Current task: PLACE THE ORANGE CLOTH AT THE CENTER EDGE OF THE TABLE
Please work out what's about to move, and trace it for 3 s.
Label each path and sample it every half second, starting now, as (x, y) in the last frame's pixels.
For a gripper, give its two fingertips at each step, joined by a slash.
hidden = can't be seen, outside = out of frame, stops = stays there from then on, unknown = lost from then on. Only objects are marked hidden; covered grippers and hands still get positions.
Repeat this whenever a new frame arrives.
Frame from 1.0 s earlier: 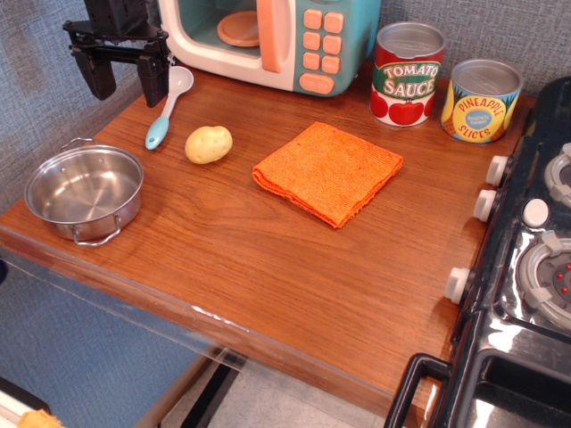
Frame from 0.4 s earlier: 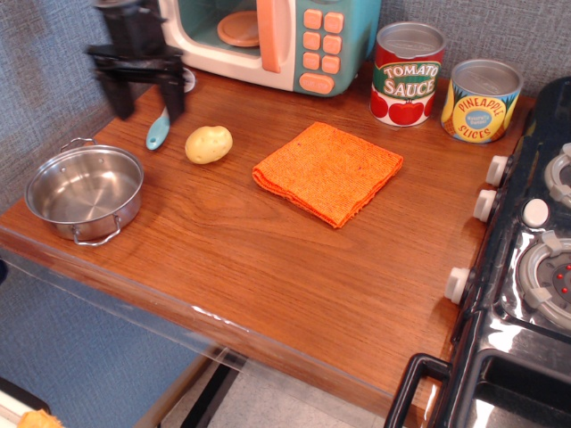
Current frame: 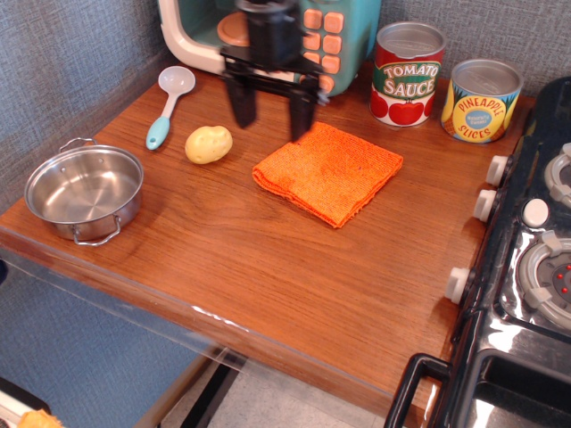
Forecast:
folded orange cloth: (327, 172) (322, 167) (315, 160) (270, 193) (237, 252) (238, 258) (238, 264)
black robot gripper: (246, 125)/(299, 139) (303, 165)/(354, 187) (306, 169)/(356, 190) (261, 200)/(308, 228) (225, 257)/(268, 298) (223, 223)/(271, 257) (221, 190)/(274, 217)

